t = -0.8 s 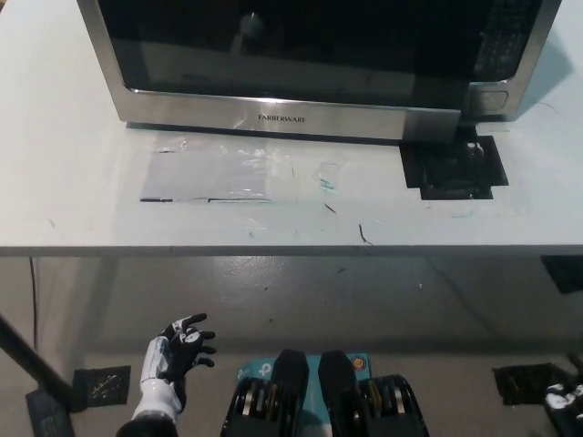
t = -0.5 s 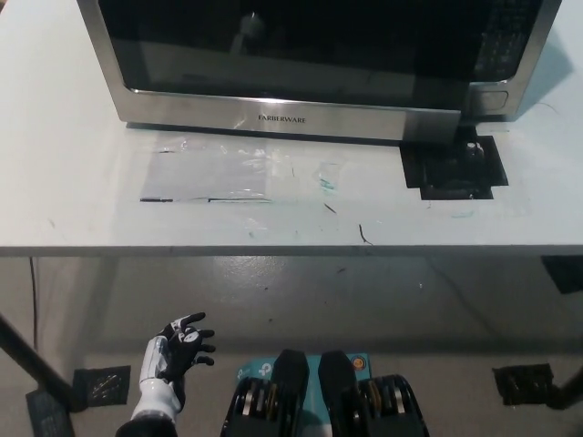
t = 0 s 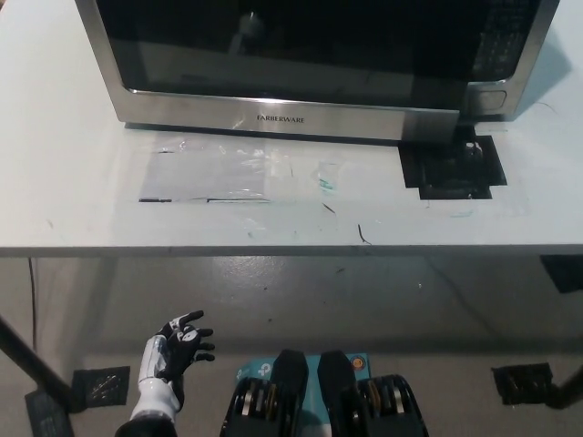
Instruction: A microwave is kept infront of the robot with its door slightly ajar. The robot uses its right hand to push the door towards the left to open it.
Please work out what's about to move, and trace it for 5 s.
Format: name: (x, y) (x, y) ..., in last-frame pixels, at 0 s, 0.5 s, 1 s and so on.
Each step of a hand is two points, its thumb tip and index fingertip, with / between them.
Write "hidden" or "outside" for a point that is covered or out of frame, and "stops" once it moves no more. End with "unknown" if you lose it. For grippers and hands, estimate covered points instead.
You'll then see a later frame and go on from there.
microwave door: (284, 64) (284, 64) (284, 64) (284, 64) (282, 64) (264, 70) (266, 89) (224, 125) (155, 163) (51, 168) (50, 186)
right robot hand: outside outside outside (515, 37)/(535, 4) (490, 39)/(505, 10) (470, 70)/(483, 37) (453, 134)/(481, 84) (396, 197)/(422, 140) (349, 247)/(369, 188) (389, 260)/(404, 207) (465, 337)/(477, 292)

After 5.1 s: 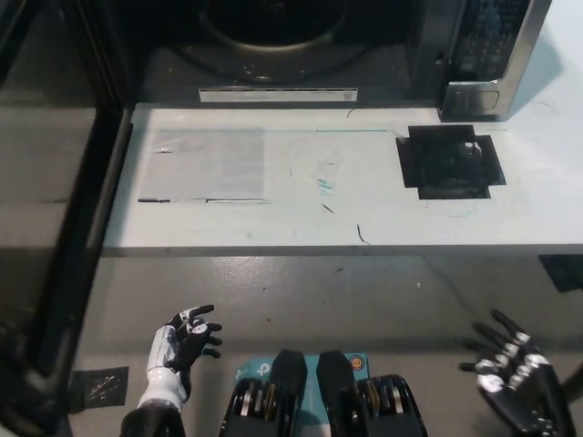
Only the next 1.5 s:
microwave door: (49, 197) (102, 193) (182, 162) (228, 148)
right robot hand: (481, 354)/(493, 311) (528, 353)/(541, 324) (520, 357)/(538, 330) (520, 358)/(537, 332)

